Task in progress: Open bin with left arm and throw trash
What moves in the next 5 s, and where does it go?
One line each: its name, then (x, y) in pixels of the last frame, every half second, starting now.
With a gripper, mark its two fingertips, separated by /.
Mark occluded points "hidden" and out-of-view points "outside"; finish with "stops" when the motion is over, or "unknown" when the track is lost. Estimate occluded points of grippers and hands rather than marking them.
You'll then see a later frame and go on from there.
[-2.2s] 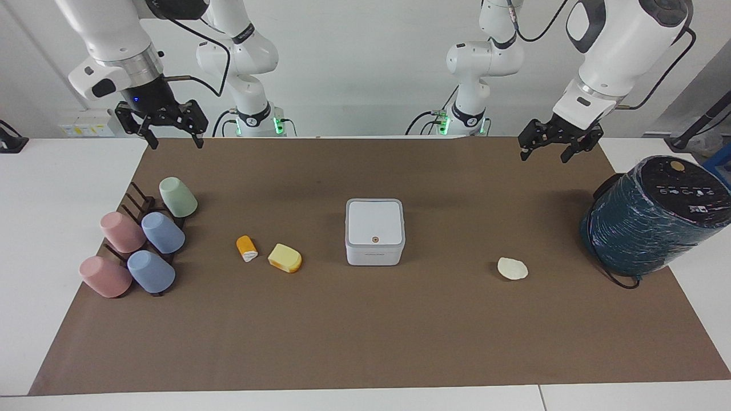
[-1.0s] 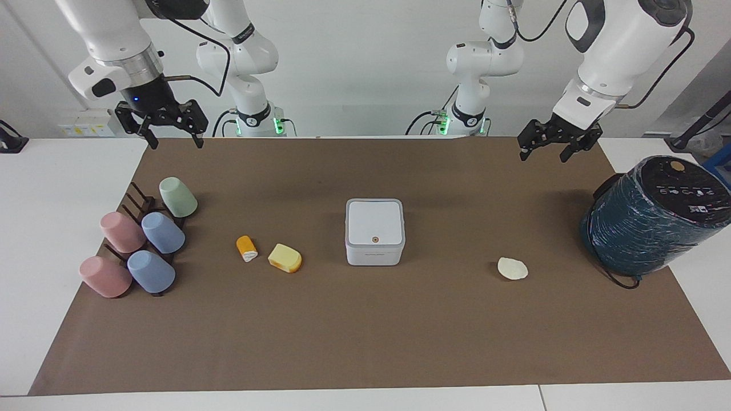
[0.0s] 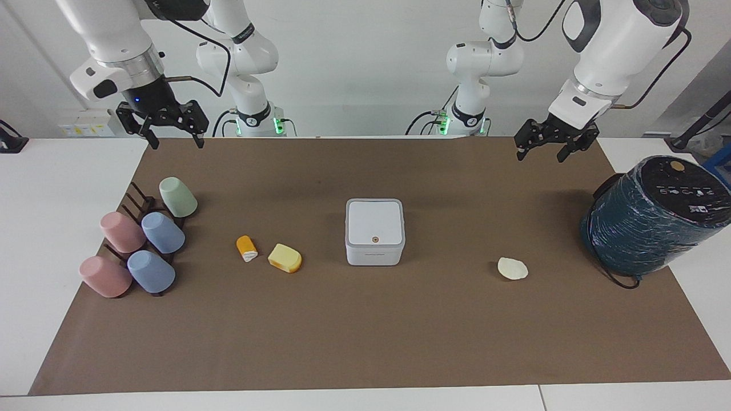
robot's left gripper: (522, 158)/(560, 159) (520, 161)/(547, 160) (488, 167)/(488, 167) (437, 173)/(437, 173) (400, 193)/(400, 193) (392, 205)/(393, 204) (376, 219)/(376, 219) (375, 226)/(375, 225) (373, 232)/(374, 232) stops
robot's right gripper: (158, 146)/(200, 145) (158, 147)/(200, 146) (159, 147)/(200, 146) (155, 158)/(198, 154) (178, 202)/(219, 193) (205, 250)/(240, 234) (225, 257)/(256, 239) (229, 256)/(256, 237) (233, 254)/(257, 237) (241, 254)/(253, 245) (235, 245)/(248, 238)

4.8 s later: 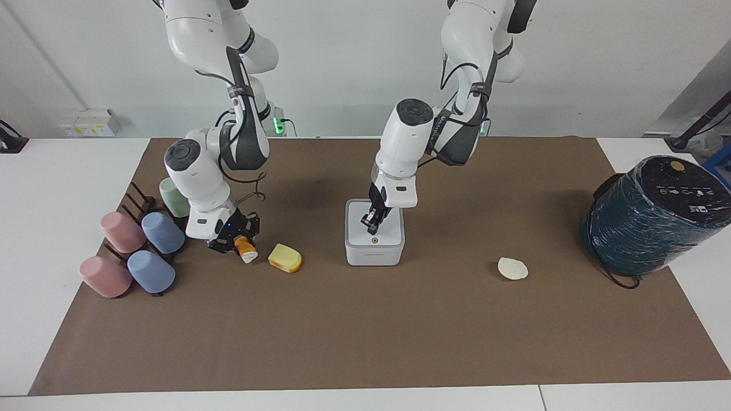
orange piece with white end: (246, 249) (237, 226) (254, 212) (294, 212) (341, 223) (365, 224) (367, 227) (381, 233) stops
cream dumpling-shaped piece: (513, 268) (513, 268) (513, 268) (513, 268) (513, 268) (513, 268) (513, 268) (514, 269) (513, 269) (509, 267) (491, 248)
robot's left gripper: (372, 235)/(372, 234) (377, 226)/(377, 226) (409, 209)/(409, 208) (447, 209)/(448, 209) (497, 222)/(498, 221) (500, 241)/(516, 236) (505, 260)/(523, 255) (506, 275)/(524, 270) (506, 277)/(521, 272) (512, 272)/(515, 271) (503, 254)/(506, 253)
robot's right gripper: (239, 253)/(252, 246) (228, 227)/(242, 220) (235, 206)/(251, 201) (288, 213)/(303, 210) (340, 223)/(354, 222) (363, 220)/(376, 220) (364, 223)/(376, 224) (356, 222)/(383, 223) (335, 229)/(366, 230) (261, 249)/(295, 248) (255, 260)/(289, 255)

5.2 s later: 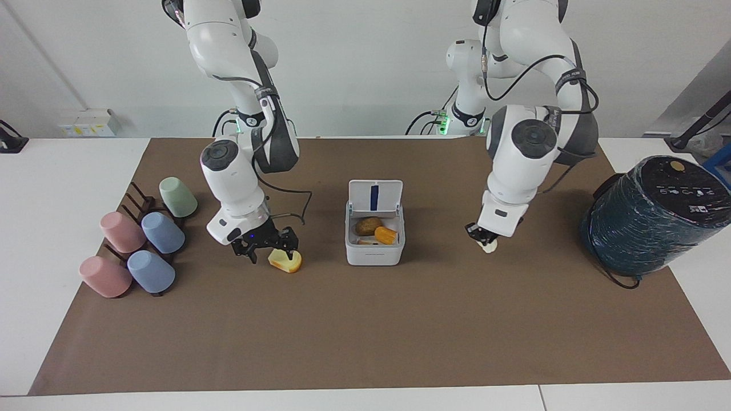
yellow bread piece: (284, 258) (283, 261) (286, 260) (282, 257) (286, 249) (341, 233) (370, 231) (378, 229) (376, 230) (358, 233) (356, 233)
cream dumpling-shaped piece: (485, 242) (422, 221) (384, 220) (372, 233) stops
robot's left gripper: (484, 243)/(487, 242) (420, 223)/(423, 222) (379, 223)/(382, 221) (377, 227)/(389, 220) (420, 224)/(434, 215) (502, 202)/(519, 197) (545, 174)/(563, 174) (527, 178)/(544, 178) (522, 186)/(539, 186) (520, 188)/(545, 189) (522, 184)/(560, 186)
robot's right gripper: (257, 262)/(290, 259) (266, 264)/(296, 267) (274, 262)/(297, 264) (278, 260)/(282, 261) (277, 254)/(281, 254) (332, 238)/(336, 239) (366, 233)/(370, 234) (373, 231)/(376, 231) (367, 227)/(389, 228) (347, 227)/(378, 229) (277, 243)/(313, 247)

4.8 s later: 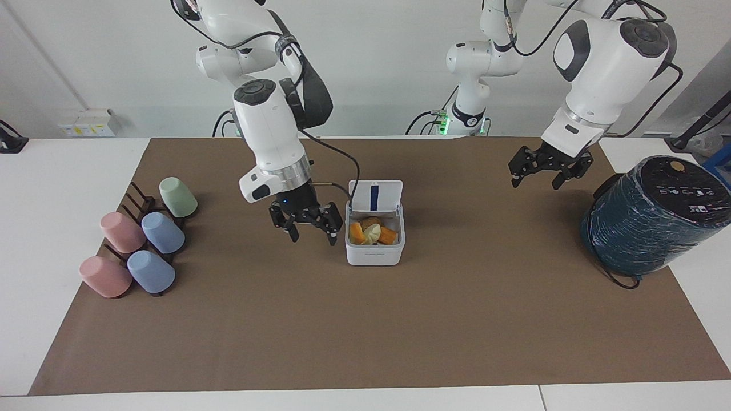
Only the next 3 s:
robot's left gripper: (517, 185)/(555, 186) (529, 183)/(567, 185) (533, 180)/(572, 181) stops
robot's right gripper: (300, 239)/(334, 242) (228, 232)/(268, 235) (176, 190)/(218, 194) (144, 161)/(186, 165) (151, 160)/(192, 162) (157, 153)/(197, 155) (157, 153)/(198, 155)

